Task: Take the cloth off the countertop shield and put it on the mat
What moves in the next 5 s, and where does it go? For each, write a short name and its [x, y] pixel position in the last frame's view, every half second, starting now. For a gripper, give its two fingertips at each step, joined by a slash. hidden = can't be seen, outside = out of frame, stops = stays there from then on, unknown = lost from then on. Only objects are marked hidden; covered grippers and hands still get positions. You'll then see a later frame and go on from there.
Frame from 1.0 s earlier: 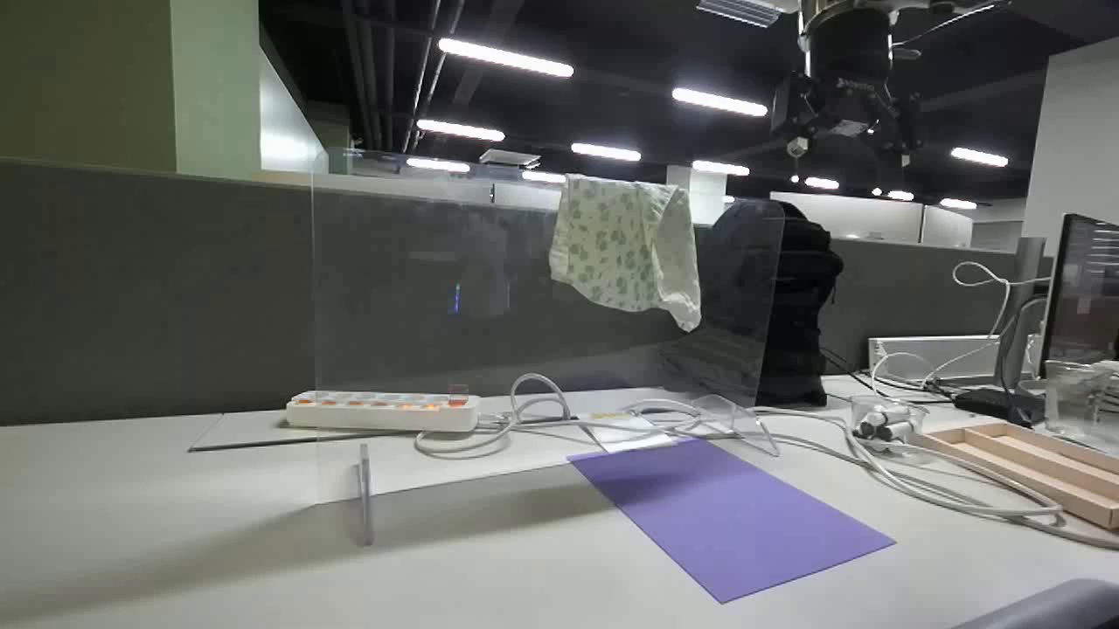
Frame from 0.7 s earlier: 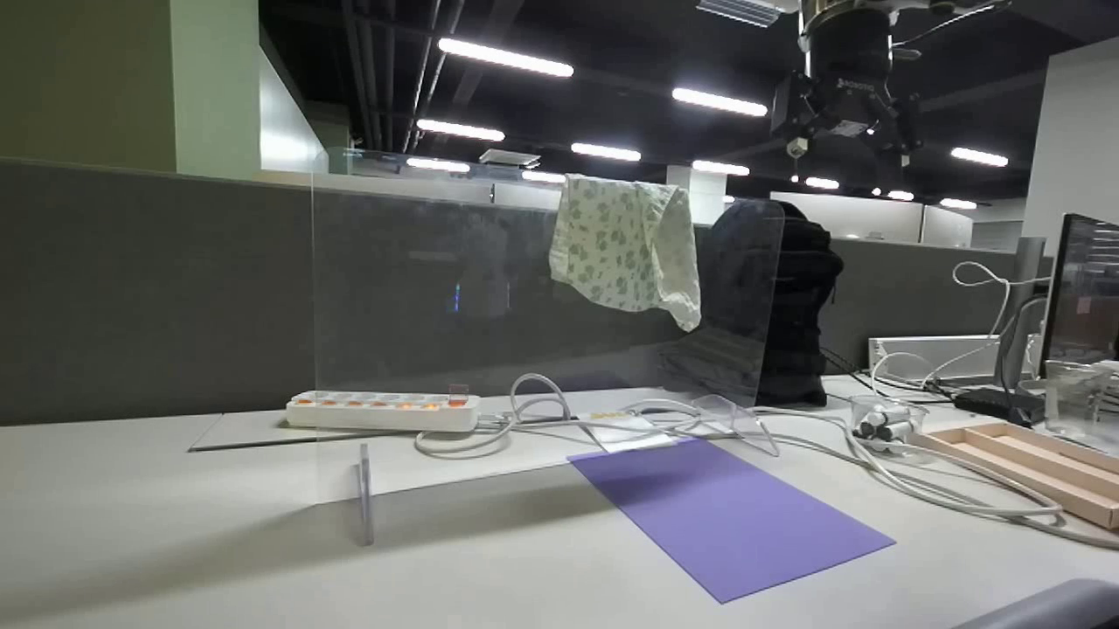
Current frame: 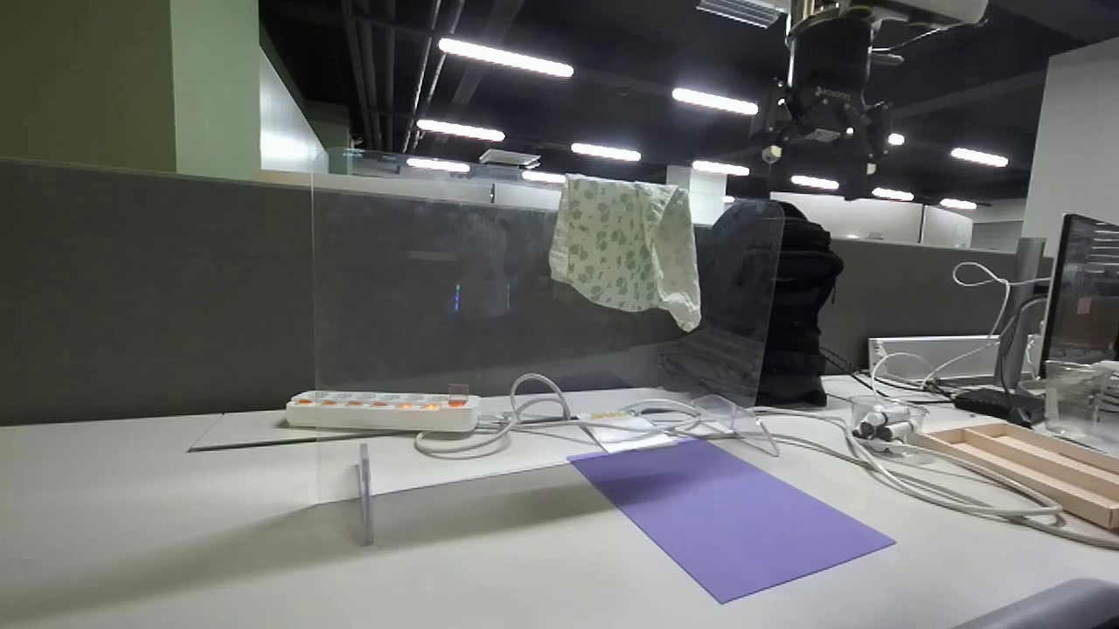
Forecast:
white cloth with green pattern: [626, 248] [626, 248] [626, 248] [626, 248] [626, 248] [623, 257] [669, 330] [726, 419] [757, 460] [761, 489] [742, 518]
gripper: [850, 198]/[781, 187] [737, 212]/[681, 197] [685, 226]/[634, 214] [668, 219]/[631, 213] [652, 220]/[640, 218] [661, 241]/[660, 241] [722, 257]/[721, 257] [781, 285]/[780, 285] [791, 319]/[790, 319] [741, 339]/[740, 339] [742, 337]/[718, 336]

